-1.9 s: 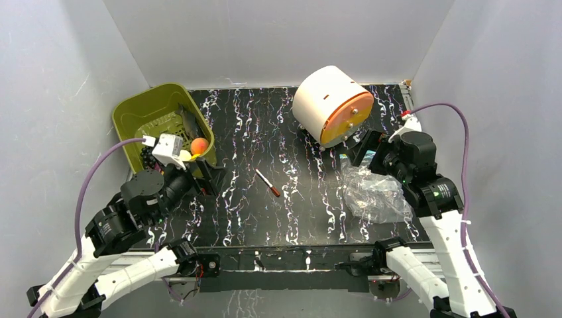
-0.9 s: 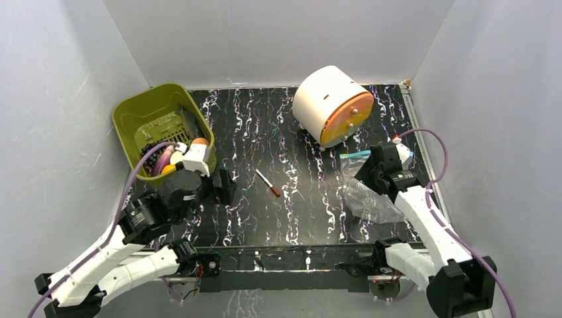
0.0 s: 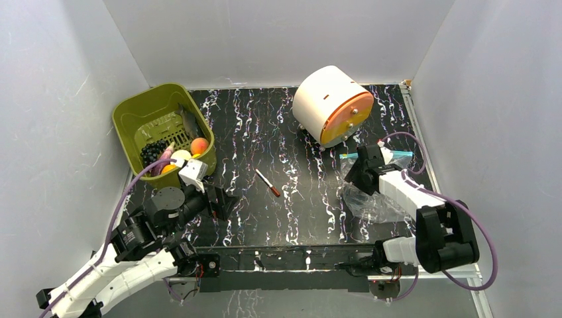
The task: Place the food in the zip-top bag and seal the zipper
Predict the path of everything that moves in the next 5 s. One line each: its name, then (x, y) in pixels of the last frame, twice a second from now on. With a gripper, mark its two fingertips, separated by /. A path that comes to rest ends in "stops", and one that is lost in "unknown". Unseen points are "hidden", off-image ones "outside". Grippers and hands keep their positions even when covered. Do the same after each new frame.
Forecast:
clear zip-top bag with blue zipper: (376, 187) (374, 186) (360, 179) (342, 183) (327, 192) (318, 198) (312, 196) (313, 200) (306, 188) (296, 187) (297, 176)
robot's left gripper: (215, 185)/(238, 195) (215, 185)/(239, 195) (227, 183)/(249, 196) (240, 173)/(257, 197) (253, 168)/(266, 197) (265, 158)/(277, 186) (276, 171)/(279, 185) (268, 163)/(276, 184) (278, 177)/(278, 177) (271, 179)/(271, 179) (266, 159)/(266, 159)
robot's right gripper: (351, 180)/(361, 186) (355, 184)/(355, 184) (348, 175)/(348, 175) (345, 167)/(345, 167) (332, 188)/(332, 188) (321, 191)/(321, 191) (316, 189)/(316, 189) (318, 194)/(318, 194) (318, 194)/(318, 194) (315, 156)/(329, 155) (338, 124)/(358, 128)

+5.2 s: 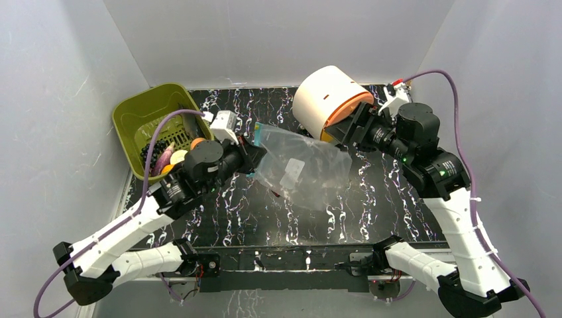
clear zip-top bag with blue zipper: (299, 166) (293, 159) (275, 157) (271, 166) (274, 169) (277, 166) (281, 163) (279, 166) (280, 168) (292, 168) (306, 170)
robot's left gripper: (265, 149)/(265, 149) (269, 150)/(269, 150) (273, 146)/(273, 146) (274, 146)/(274, 146) (272, 151)/(272, 151) (249, 156)/(264, 146) (258, 158)/(266, 156) (265, 156)/(265, 156) (256, 162)/(256, 162) (248, 161)/(272, 163) (234, 136)/(260, 136)
robot's right gripper: (327, 129)/(343, 133) (327, 133)/(340, 136) (326, 138)/(336, 141) (298, 158)/(309, 158) (277, 174)/(280, 173) (289, 162)/(289, 162) (289, 167)/(289, 167) (283, 162)/(289, 162) (312, 157)/(312, 157) (313, 160)/(313, 160) (322, 162)/(322, 162)

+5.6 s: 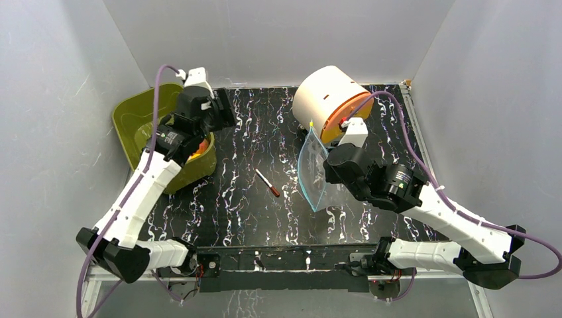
clear zip-top bag with blue zipper: (321, 171) (315, 166) (307, 165) (308, 164) (308, 163) (308, 163) (307, 163) stops
gray toy fish: hidden (190, 123) (190, 123) (190, 123) (190, 123) (190, 122) (190, 122) (190, 121) (189, 120) (186, 118) (182, 115)
robot's left gripper: (210, 115)/(231, 111) (173, 120)/(186, 112) (171, 130)/(181, 120) (179, 130)/(190, 120) (186, 130)/(193, 123) (185, 124)/(185, 124) (180, 121)/(180, 120) (182, 128)/(193, 117) (187, 131)/(197, 121) (189, 128)/(195, 123) (181, 123)/(188, 118)
robot's right gripper: (325, 163)/(325, 163) (321, 159)/(321, 159) (315, 156)/(315, 156) stops

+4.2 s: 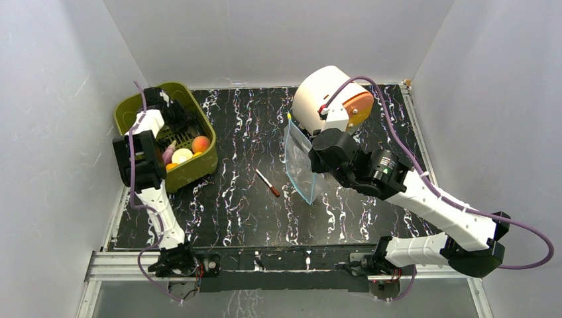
clear zip-top bag with blue zipper: (305, 162) (304, 164) (300, 166) (292, 167) (289, 170) (284, 172) (277, 172) (273, 171) (279, 172) (292, 171) (308, 169)
gray toy fish: (189, 119) (185, 118) (177, 108) (182, 94) (212, 105) (237, 112) (251, 118) (262, 131) (265, 144) (269, 160) (274, 178)
robot's left gripper: (189, 128)/(195, 123) (183, 124)/(189, 119) (172, 115)/(179, 110) (182, 102)/(190, 99) (214, 113)/(221, 112) (238, 116)/(242, 117) (248, 118)/(251, 121) (260, 135)/(263, 140) (264, 145)/(266, 153) (262, 147)/(264, 155) (252, 145)/(258, 151)
robot's right gripper: (311, 154)/(311, 154) (312, 156)/(312, 156) (307, 158)/(307, 158) (299, 161)/(299, 161) (299, 164)/(299, 164) (289, 165)/(289, 165) (280, 163)/(280, 163) (277, 162)/(277, 162) (279, 155)/(279, 155) (287, 153)/(287, 153) (295, 150)/(295, 150)

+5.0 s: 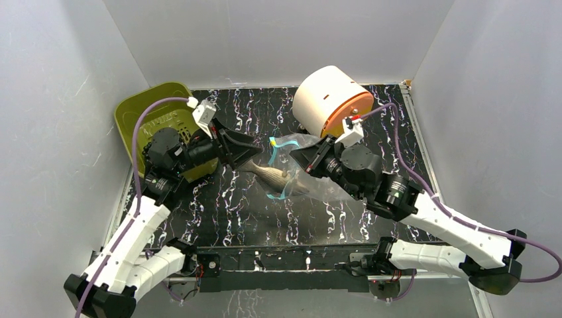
clear zip-top bag with blue zipper: (308, 169) (311, 168) (314, 167) (300, 168) (284, 169) (271, 172) (273, 166) (282, 168) (291, 170) (298, 176) (308, 180)
gray toy fish: (274, 178) (279, 179) (285, 180) (281, 177) (277, 174) (274, 180) (280, 185) (285, 183) (291, 181) (296, 186) (307, 191)
robot's left gripper: (254, 139)/(260, 148) (248, 166)/(254, 172) (251, 168)/(258, 172) (252, 168)/(253, 168) (256, 158)/(256, 158) (252, 156)/(260, 158) (237, 161)/(247, 163) (257, 152)/(257, 152) (255, 147)/(264, 148) (222, 123)/(247, 121) (176, 116)/(198, 108)
robot's right gripper: (292, 152)/(292, 152) (296, 149)/(296, 149) (296, 150)/(296, 150) (296, 152)/(296, 152) (282, 159)/(282, 159) (278, 158)/(278, 158) (288, 151)/(288, 151) (300, 160)/(300, 160) (315, 158)/(315, 158) (324, 164)/(324, 164) (322, 161)/(322, 161)

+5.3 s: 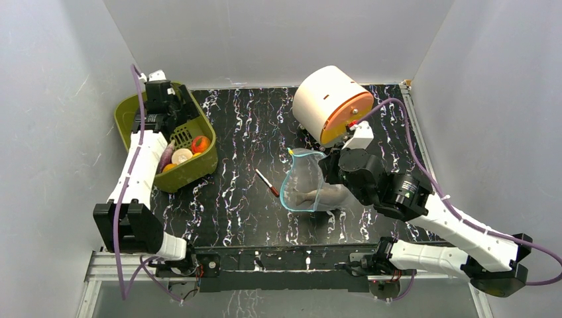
clear zip-top bag with blue zipper: (316, 182) (303, 179) (315, 180) (304, 180) (306, 176) (307, 173) (311, 172) (302, 171) (295, 172) (286, 169) (278, 162)
gray toy fish: (318, 196) (304, 190) (319, 193) (306, 191) (306, 190) (309, 188) (311, 186) (302, 186) (293, 189) (286, 184) (281, 177)
purple toy eggplant: (163, 157) (163, 157) (163, 157) (163, 157) (164, 157) (166, 156) (169, 152) (168, 143) (170, 125) (185, 109) (211, 105)
red-orange toy peach: (201, 144) (201, 144) (201, 144) (201, 144) (201, 144) (201, 143) (191, 127) (184, 116) stops
small toy orange: (170, 170) (170, 170) (170, 170) (170, 170) (170, 170) (171, 169) (183, 159) (176, 162) (163, 170) stops
robot's left gripper: (171, 120)/(192, 111) (166, 134)/(184, 122) (166, 140)/(181, 126) (163, 146)/(176, 137) (158, 144)/(173, 137) (171, 145)/(178, 144) (166, 134)/(166, 134) (155, 117)/(155, 117) (150, 93)/(150, 93) (169, 73)/(169, 73) (221, 82)/(221, 82)
robot's right gripper: (321, 162)/(321, 162) (321, 162)/(321, 162) (325, 159)/(325, 159) (322, 158)/(322, 158) (324, 156)/(324, 156) (328, 154)/(328, 154) (329, 151)/(329, 151) (318, 149)/(318, 149) (309, 153)/(309, 153) (299, 149)/(299, 149) (289, 140)/(289, 140)

